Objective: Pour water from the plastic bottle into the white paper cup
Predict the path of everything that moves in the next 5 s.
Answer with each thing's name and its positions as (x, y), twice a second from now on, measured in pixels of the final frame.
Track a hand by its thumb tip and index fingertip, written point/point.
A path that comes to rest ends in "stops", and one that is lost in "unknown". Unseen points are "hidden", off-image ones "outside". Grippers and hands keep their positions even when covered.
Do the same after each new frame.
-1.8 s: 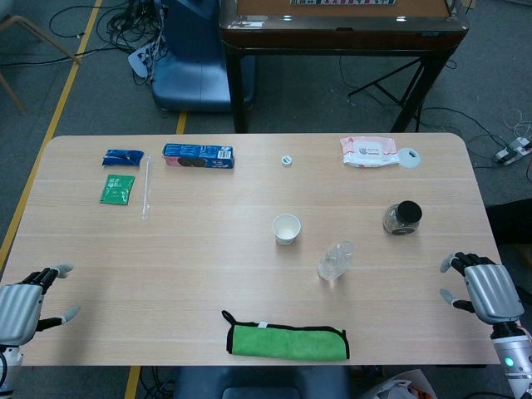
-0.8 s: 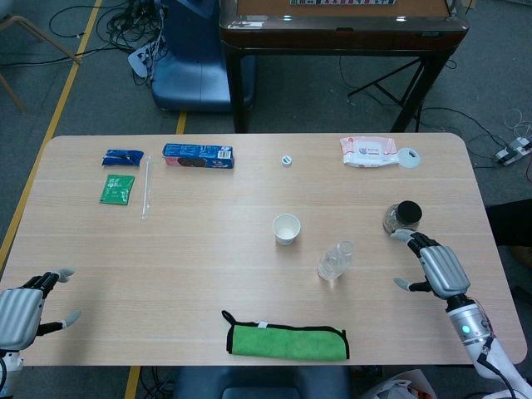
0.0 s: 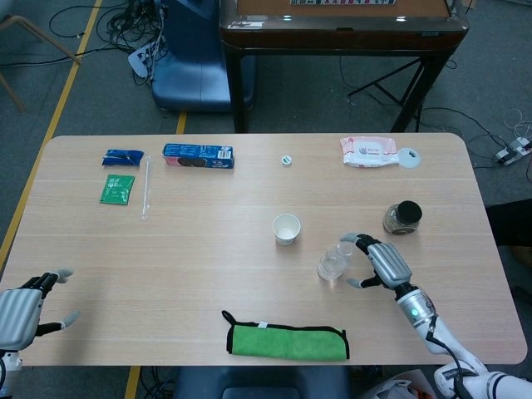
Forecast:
clear plastic bottle: (335, 260) (331, 263) (328, 265) (326, 266) (329, 262) (332, 252) (335, 237) (335, 220) (336, 212) (335, 208) (333, 207)
left robot hand: (79, 312)/(73, 272) (72, 311)/(65, 274) (68, 310)/(61, 276) (67, 310)/(60, 279) (67, 310)/(60, 279) (67, 309)/(59, 279) (66, 309)/(57, 279) (63, 308)/(53, 278) stops
right robot hand: (347, 280)/(340, 239) (334, 281)/(327, 242) (326, 283)/(318, 245) (322, 282)/(317, 249) (324, 278)/(320, 248) (328, 267)/(325, 237) (334, 251)/(329, 221) (340, 235)/(332, 205) (344, 225)/(336, 197) (345, 218)/(336, 193) (341, 217)/(330, 194)

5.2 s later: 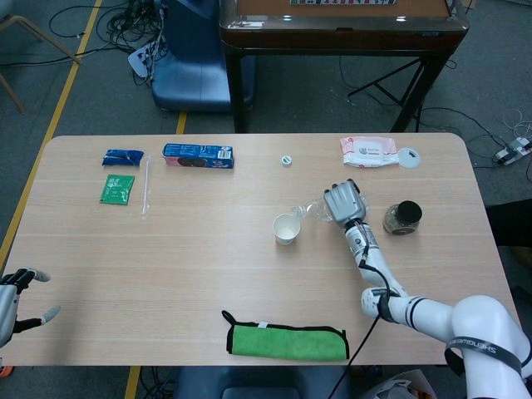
clear plastic bottle: (332, 208) (333, 206) (333, 201) (332, 199) (332, 197) (331, 198) (326, 205) (324, 214) (332, 226) (333, 233) (333, 233)
right robot hand: (338, 218)/(326, 195) (335, 216)/(322, 193) (334, 214)/(321, 191) (332, 212)/(318, 189) (332, 210)/(317, 188) (332, 212)/(319, 188) (332, 218)/(323, 191) (326, 229)/(321, 199) (324, 241)/(330, 213) (327, 251)/(329, 217) (336, 251)/(337, 207)

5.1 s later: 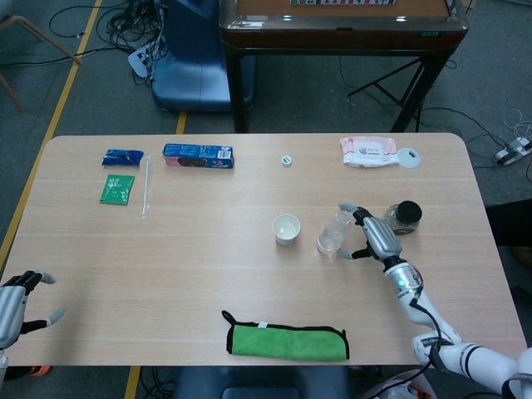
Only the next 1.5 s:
right robot hand: (338, 251)/(338, 205) (380, 270)/(377, 222) (418, 291)/(415, 247) (431, 299)/(427, 255)

